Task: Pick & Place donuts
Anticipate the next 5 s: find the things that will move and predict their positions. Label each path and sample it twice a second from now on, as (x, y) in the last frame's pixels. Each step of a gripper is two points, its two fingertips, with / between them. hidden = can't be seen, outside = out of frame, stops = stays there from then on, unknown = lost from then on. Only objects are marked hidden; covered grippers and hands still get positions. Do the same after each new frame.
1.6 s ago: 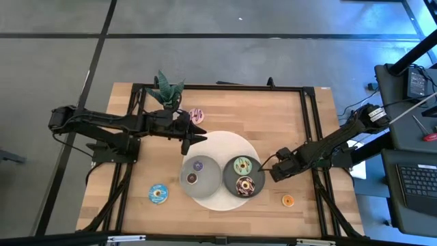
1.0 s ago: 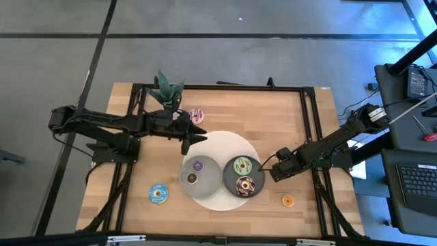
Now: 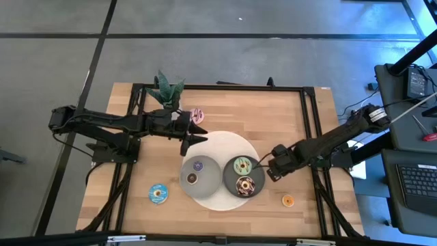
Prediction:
small brown sprinkled donut: hidden hidden (227, 123) (225, 122) (223, 121) (223, 118) (222, 116) (221, 117) (220, 117) (218, 118) (215, 137)
robot's left gripper: (208, 133)/(208, 139) (211, 135)/(212, 140) (219, 128)/(220, 132) (218, 122)/(220, 126) (218, 120)/(220, 124) (217, 118)/(220, 125) (215, 114)/(220, 121) (215, 112)/(220, 118) (216, 115)/(220, 120) (217, 116)/(218, 117) (216, 121)/(217, 123)
robot's right gripper: (280, 171)/(282, 170) (253, 136)/(254, 135) (228, 122)/(230, 121) (224, 121)/(226, 119) (224, 120)/(225, 119) (225, 117)/(226, 116) (223, 116)/(225, 114) (222, 117)/(223, 115) (221, 117)/(222, 115) (220, 118)/(222, 117) (226, 125)/(229, 119)

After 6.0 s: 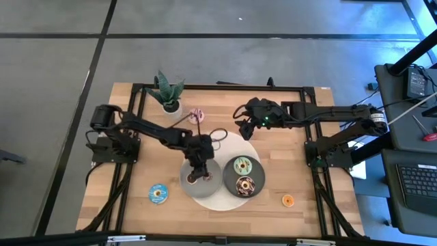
robot's left gripper: (208, 175)/(208, 177) (207, 178)/(207, 179) (208, 175)/(208, 177) (208, 174)/(208, 177) (208, 171)/(209, 176) (209, 169)/(210, 174) (201, 158)/(203, 164) (171, 173)/(175, 178) (153, 182)/(159, 185) (153, 184)/(158, 188) (154, 185)/(159, 190)

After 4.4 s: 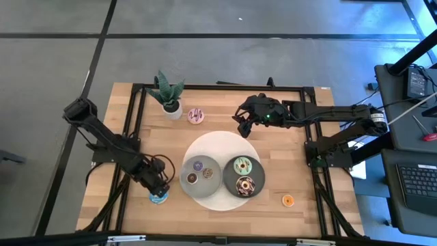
blue frosted donut: (158, 193) (158, 193) (158, 193) (158, 194) (158, 194) (162, 191) (178, 177) (189, 147) (201, 116) stops
robot's left gripper: (153, 184)/(158, 188) (153, 184)/(158, 189) (153, 183)/(160, 192) (151, 184)/(158, 193) (153, 184)/(158, 191) (156, 188)/(159, 191) (174, 172)/(176, 174) (190, 120)/(193, 122) (198, 110)/(201, 112) stops
robot's right gripper: (233, 117)/(239, 108) (233, 117)/(239, 108) (233, 117)/(239, 108) (233, 117)/(239, 108) (233, 117)/(239, 108) (233, 117)/(239, 108) (230, 116)/(236, 106) (218, 122)/(224, 109) (208, 133)/(214, 120) (210, 123)/(218, 112) (209, 124)/(214, 116)

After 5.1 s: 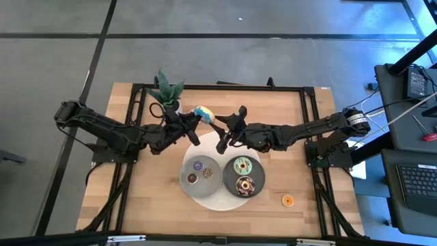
blue frosted donut: (204, 115) (211, 118) (218, 121) (225, 124) (242, 157) (251, 171) (253, 173) stops
robot's left gripper: (200, 112)/(202, 114) (200, 112)/(203, 114) (200, 115)/(205, 121) (183, 116)/(190, 125) (184, 117)/(191, 127) (185, 119)/(191, 129) (184, 118)/(191, 128) (184, 118)/(191, 127) (184, 118)/(191, 127) (183, 115)/(190, 125) (187, 114)/(193, 124)
robot's right gripper: (210, 123)/(214, 117) (211, 121)/(213, 119) (212, 120)/(213, 119) (231, 126)/(231, 124) (256, 168)/(257, 167) (258, 170)/(258, 170) stops

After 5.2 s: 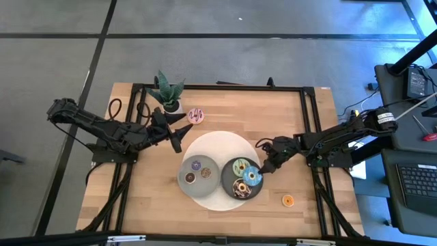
small orange donut: (288, 200) (288, 200) (288, 200) hidden hidden hidden hidden hidden (242, 160) (238, 157) (229, 152)
robot's left gripper: (187, 114)/(193, 124) (187, 114)/(193, 124) (186, 113)/(192, 123) (185, 112)/(192, 122) (188, 109)/(194, 118) (193, 111)/(198, 121) (193, 111)/(198, 121) (193, 111)/(198, 121) (204, 127)/(207, 139) (212, 134)/(213, 145) (220, 141)/(218, 151)
robot's right gripper: (258, 173)/(260, 171) (262, 174)/(264, 172) (272, 168)/(277, 166) (289, 190)/(295, 187) (291, 200)/(297, 196) (288, 201)/(295, 197) (288, 201)/(293, 199) (292, 199)/(295, 197) (255, 172)/(257, 170) (233, 156)/(234, 154) (224, 152)/(225, 150)

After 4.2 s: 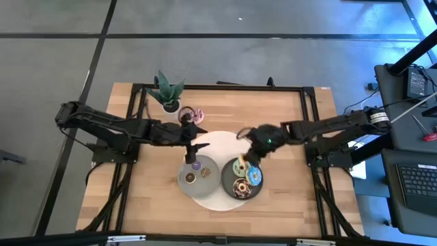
small orange donut: (242, 160) (234, 155) (226, 150) (221, 148) (221, 147) (221, 147) (221, 146) (219, 147) (209, 157) (203, 166) (201, 177)
robot's left gripper: (208, 132)/(209, 144) (218, 139)/(217, 149) (219, 144)/(217, 153) (220, 143)/(218, 151) (220, 144)/(219, 148) (219, 144)/(219, 147) (219, 144)/(218, 146) (217, 145)/(217, 147) (207, 152)/(207, 154) (199, 167)/(199, 169) (198, 178)/(198, 180)
robot's right gripper: (243, 161)/(244, 159) (227, 157)/(227, 155) (221, 149)/(222, 147) (221, 149)/(222, 147) (220, 149)/(221, 147) (220, 148)/(221, 146) (219, 147)/(220, 144) (223, 145)/(226, 138) (229, 129)/(233, 122) (231, 128)/(236, 121) (236, 130)/(241, 122)

